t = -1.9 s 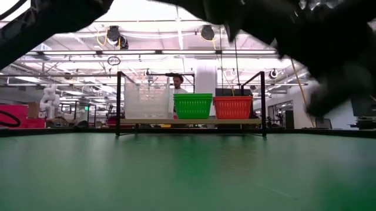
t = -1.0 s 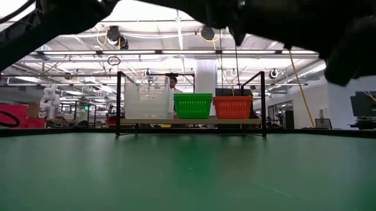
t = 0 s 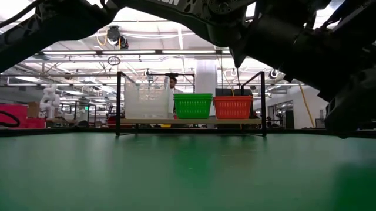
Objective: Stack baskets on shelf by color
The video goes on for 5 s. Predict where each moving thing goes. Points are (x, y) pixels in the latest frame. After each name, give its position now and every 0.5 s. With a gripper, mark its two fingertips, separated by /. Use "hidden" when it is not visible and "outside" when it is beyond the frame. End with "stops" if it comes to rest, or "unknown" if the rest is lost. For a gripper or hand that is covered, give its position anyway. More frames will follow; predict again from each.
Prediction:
orange plastic basket: hidden hidden (326, 73) (268, 39) (247, 36) (229, 79) (234, 89) (236, 105) stops
left gripper: outside outside (325, 44)/(323, 45) (271, 28)/(270, 29) outside (224, 66)/(222, 67) (227, 78)/(225, 79) (231, 85)/(228, 85) (232, 88)/(230, 89) (205, 65)/(203, 66) (155, 49)/(154, 51)
right gripper: outside outside outside (302, 7)/(305, 13) (302, 10)/(304, 16) (301, 9)/(302, 15) (300, 9)/(302, 16) (300, 10)/(302, 16) (294, 8)/(296, 14) (268, 2)/(269, 6) (259, 14)/(260, 17)

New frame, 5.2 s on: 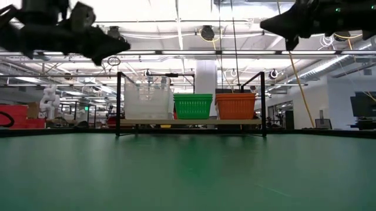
left gripper: (129, 45)/(129, 47) (114, 42)/(115, 44) (113, 48)/(113, 51) (112, 54)/(113, 57) (112, 55)/(112, 58) (101, 57)/(101, 59) (98, 64)/(99, 67) (95, 61)/(95, 63) stops
right gripper: (260, 23)/(261, 26) (291, 23)/(292, 26) (291, 32)/(292, 34) (291, 37)/(292, 40) (290, 32)/(291, 35) (291, 30)/(291, 33) (291, 32)/(291, 35) (291, 39)/(291, 42) (293, 41)/(294, 44) stops

